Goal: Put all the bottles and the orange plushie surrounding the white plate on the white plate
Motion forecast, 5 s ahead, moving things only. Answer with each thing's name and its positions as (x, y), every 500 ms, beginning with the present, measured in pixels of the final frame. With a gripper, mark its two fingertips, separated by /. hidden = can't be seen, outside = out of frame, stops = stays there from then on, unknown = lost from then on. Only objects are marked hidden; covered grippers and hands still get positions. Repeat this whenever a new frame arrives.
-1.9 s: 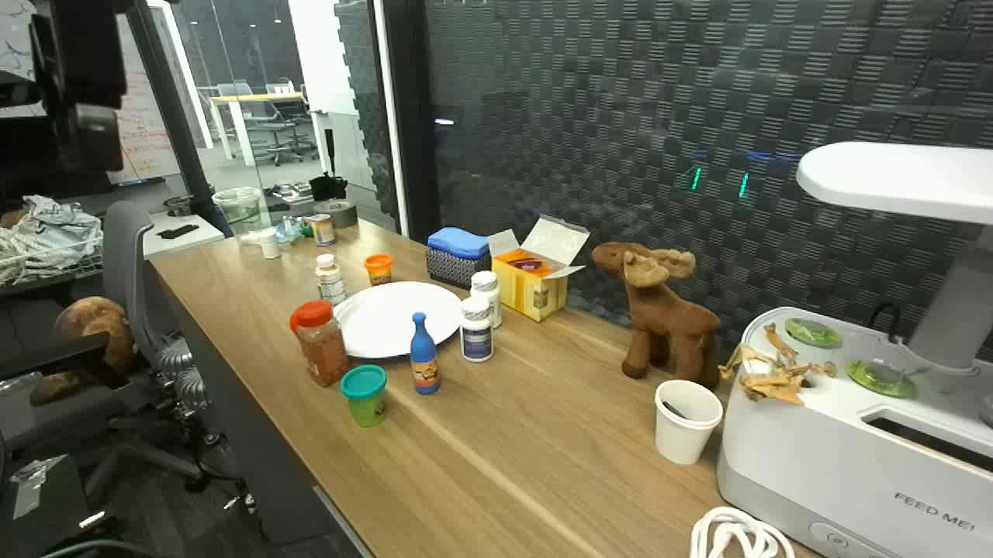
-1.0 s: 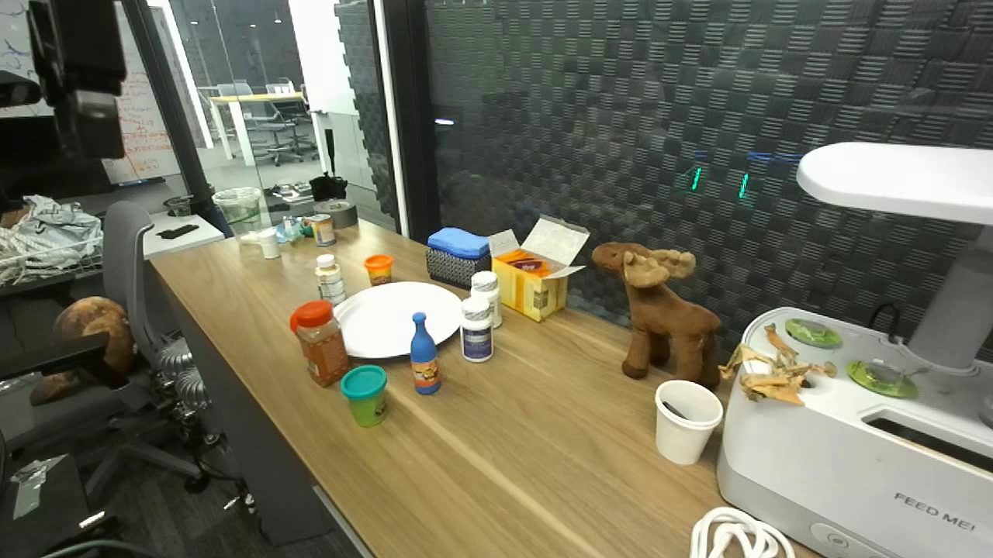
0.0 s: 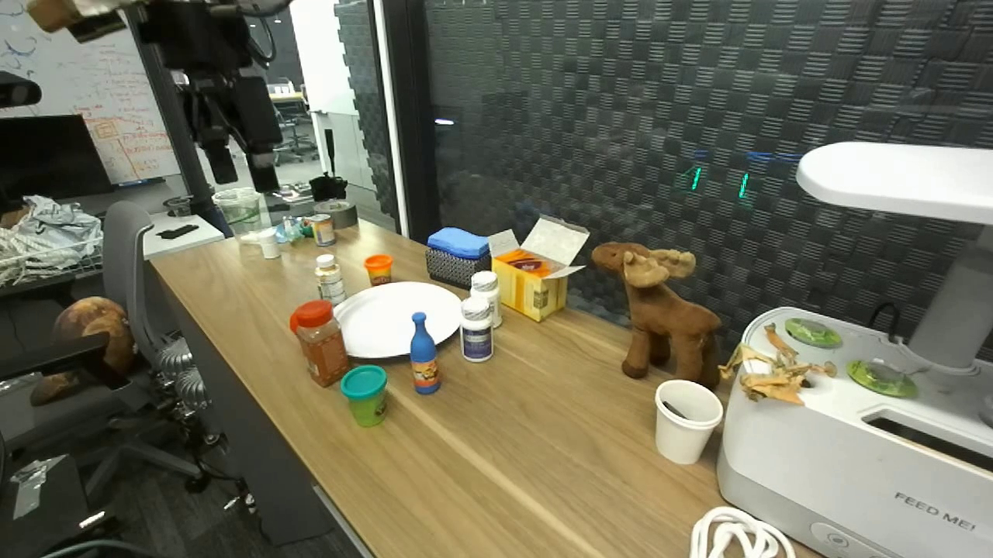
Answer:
white pill bottle: (486, 299) (486, 299) (486, 299) (486, 299) (486, 299) (486, 299) (486, 299) (478, 287) (466, 266) (431, 266) (387, 274)
gripper: (268, 188)/(230, 182) (345, 234)/(304, 230) (417, 248)/(379, 242) (471, 249)/(434, 242) (492, 262)/(454, 255) (490, 284)/(453, 276) (494, 284)/(466, 277) (495, 284)/(477, 280) (485, 253)/(468, 249) (405, 261)/(390, 255) (360, 282)/(347, 274)

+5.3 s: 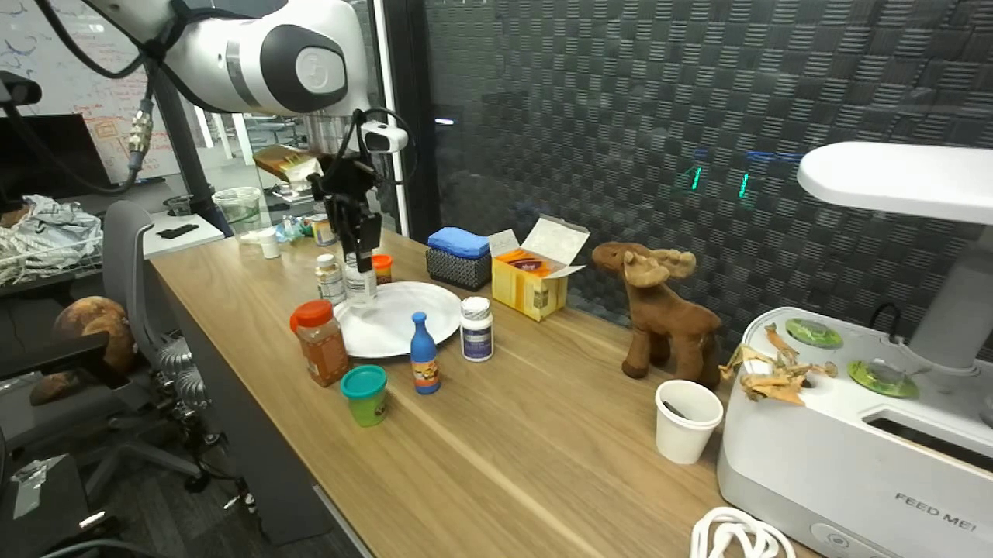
white pill bottle: (358, 279) (387, 271) (404, 277) (411, 283) stops
gripper: (366, 270)/(353, 262) (392, 263)/(380, 254) (409, 269)/(397, 260) (417, 274)/(405, 265) (430, 262)/(406, 246) (473, 244)/(445, 231) (491, 275)/(455, 266) (501, 299)/(463, 288) (487, 322)/(451, 305) (491, 318)/(459, 300) (488, 316)/(472, 307)

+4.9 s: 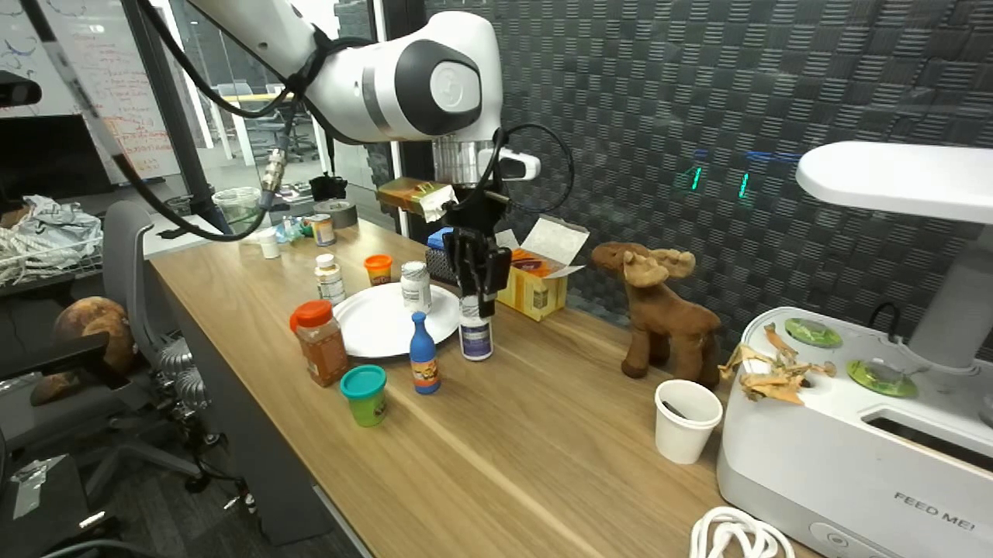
white bottle with purple label: (475, 327) (472, 300) (455, 283) (416, 283) (396, 287) (403, 298) (414, 302) (423, 300) stops
gripper: (488, 316)/(470, 305) (493, 301)/(478, 294) (460, 252)/(446, 248) (412, 267)/(399, 263) (406, 275)/(395, 267) (414, 292)/(404, 283) (421, 297)/(412, 287) (433, 292)/(425, 281) (433, 296)/(425, 285) (436, 292)/(427, 281) (446, 283)/(430, 260)

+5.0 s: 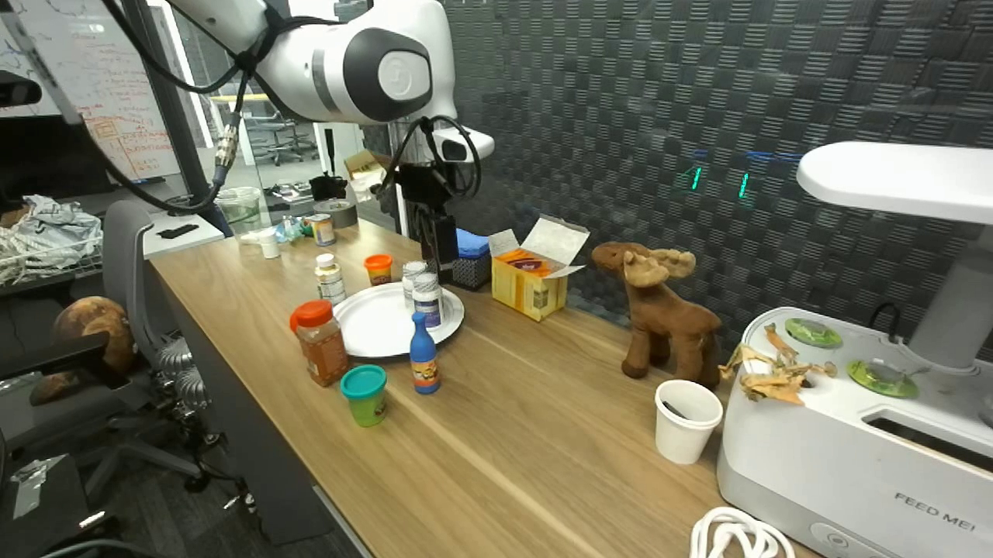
blue toy bottle: (424, 357) (424, 357) (424, 357) (424, 357) (424, 357) (424, 357) (424, 357) (424, 355) (422, 340) (404, 298) (374, 270)
gripper: (446, 283)/(430, 260) (456, 248)/(443, 226) (431, 274)/(422, 251) (430, 297)/(423, 269) (420, 320)/(416, 287) (411, 331)/(409, 295) (407, 339)/(407, 307) (414, 331)/(414, 320) (413, 323)/(412, 316) (399, 261)/(397, 255) (359, 245)/(358, 239)

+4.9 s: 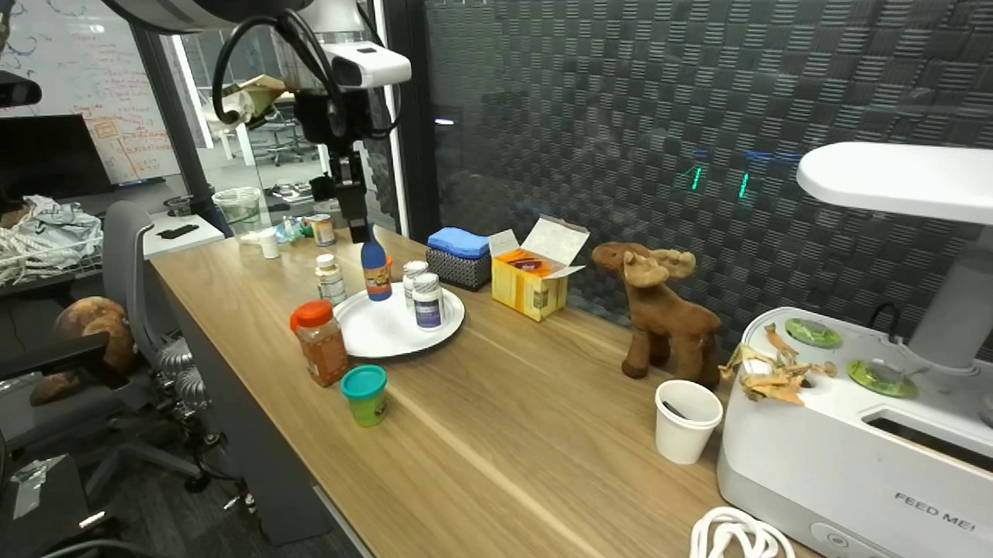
blue toy bottle: (374, 265) (374, 284) (383, 295) (397, 302) (411, 310) stops
gripper: (364, 240)/(363, 234) (360, 258)/(359, 252) (375, 284)/(374, 278) (400, 293)/(398, 287) (404, 293)/(402, 287) (410, 298)/(405, 279) (418, 275)/(409, 247) (362, 226)/(350, 207) (277, 218)/(259, 205) (276, 234)/(255, 220) (308, 250)/(285, 237)

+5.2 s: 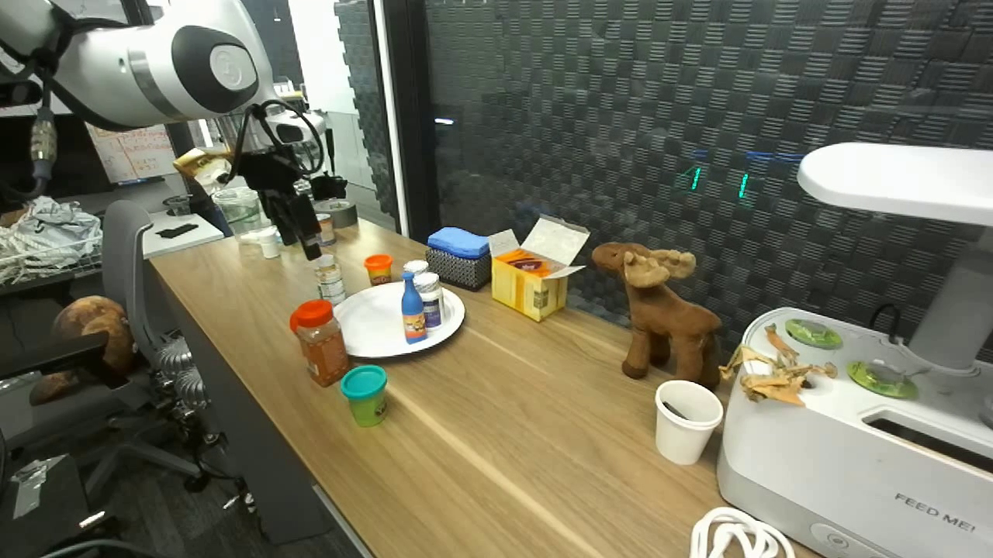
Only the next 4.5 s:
white bottle with green-striped label: (329, 281) (329, 281) (330, 281) (332, 281) (341, 270) (363, 252) (373, 274) (378, 288) stops
gripper: (315, 256)/(292, 243) (313, 263)/(290, 250) (323, 262)/(304, 251) (333, 265)/(325, 260) (340, 252)/(334, 247) (362, 232)/(356, 228) (376, 254)/(371, 250) (379, 266)/(374, 262) (380, 268)/(377, 263) (384, 262)/(376, 249)

